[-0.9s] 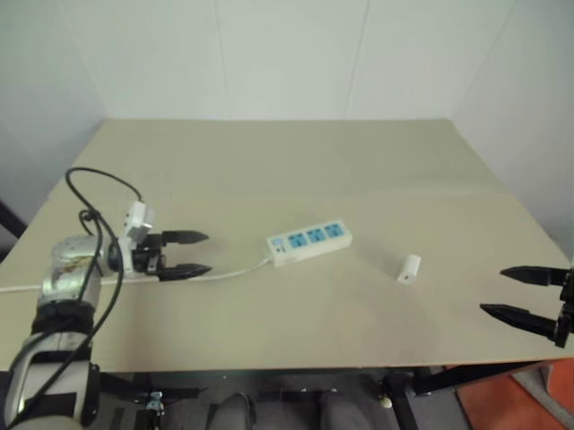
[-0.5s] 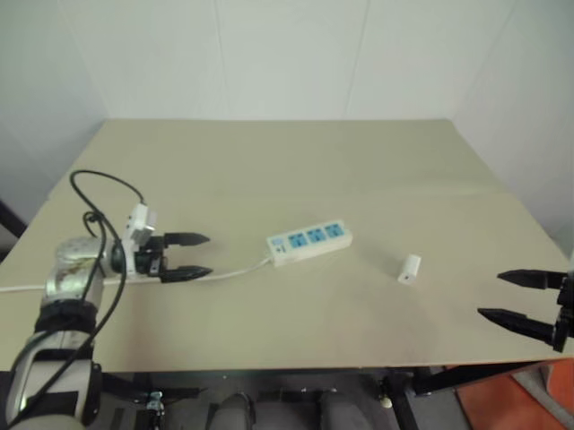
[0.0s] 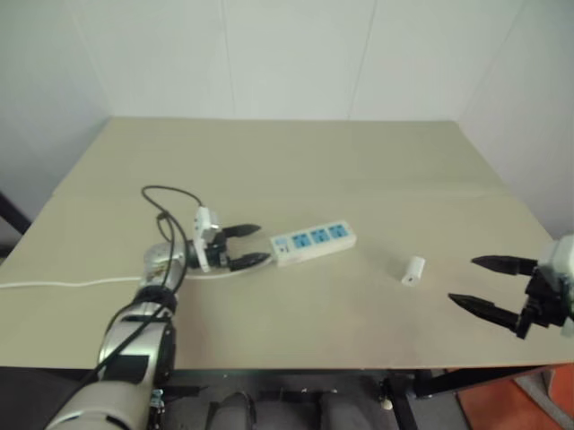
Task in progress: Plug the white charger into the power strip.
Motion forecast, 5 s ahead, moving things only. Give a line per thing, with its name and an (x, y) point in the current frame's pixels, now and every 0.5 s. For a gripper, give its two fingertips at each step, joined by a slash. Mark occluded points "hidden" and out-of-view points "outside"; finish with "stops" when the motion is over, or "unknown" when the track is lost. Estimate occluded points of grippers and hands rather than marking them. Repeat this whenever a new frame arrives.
white power strip with blue sockets: (313, 244) (315, 243) (316, 244) (317, 247) (316, 254) (313, 270) (313, 278) stops
white charger: (413, 271) (415, 272) (415, 272) (416, 273) (415, 272) (411, 270) (409, 270) (409, 270) (409, 270) (407, 268) (361, 212)
left gripper: (261, 228)/(271, 254) (276, 232)/(289, 260) (281, 236)/(295, 265) (282, 239)/(295, 268) (282, 245)/(294, 274) (277, 254)/(285, 285) (276, 259)/(282, 292) stops
right gripper: (471, 261)/(448, 295) (432, 265)/(408, 302) (409, 270)/(385, 308) (403, 271)/(380, 308) (404, 262)/(389, 301) (405, 244)/(412, 284) (395, 255)/(423, 283) (388, 269)/(426, 282) (383, 273)/(426, 281) (395, 276)/(415, 279) (353, 202)/(349, 217)

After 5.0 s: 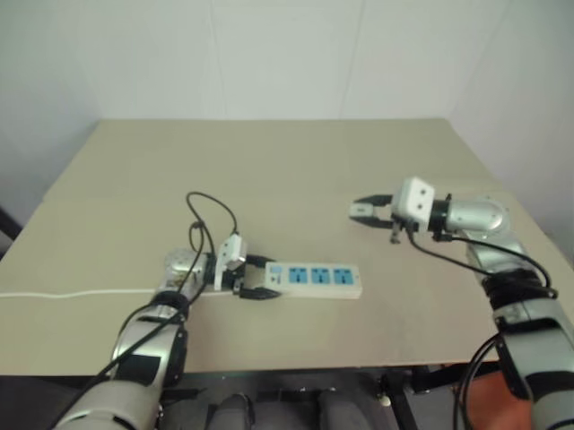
white charger: (361, 212) (335, 231) (307, 243) (299, 250) (300, 254) (300, 257) (300, 262) stops
left gripper: (277, 262)/(282, 293) (278, 262)/(282, 294) (277, 262)/(282, 294) (277, 262)/(282, 294) (277, 262)/(282, 294) (277, 262)/(282, 294) (277, 262)/(282, 294) (274, 263)/(280, 295) (273, 261)/(278, 293) (269, 249)/(272, 282) (265, 236)/(266, 271)
right gripper: (353, 202)/(349, 217) (329, 215)/(321, 226) (302, 226)/(294, 237) (292, 234)/(286, 246) (293, 238)/(288, 251) (293, 241)/(289, 255) (291, 247)/(288, 262) (288, 249)/(284, 264) (288, 251)/(284, 267) (295, 251)/(289, 276) (301, 252)/(294, 285)

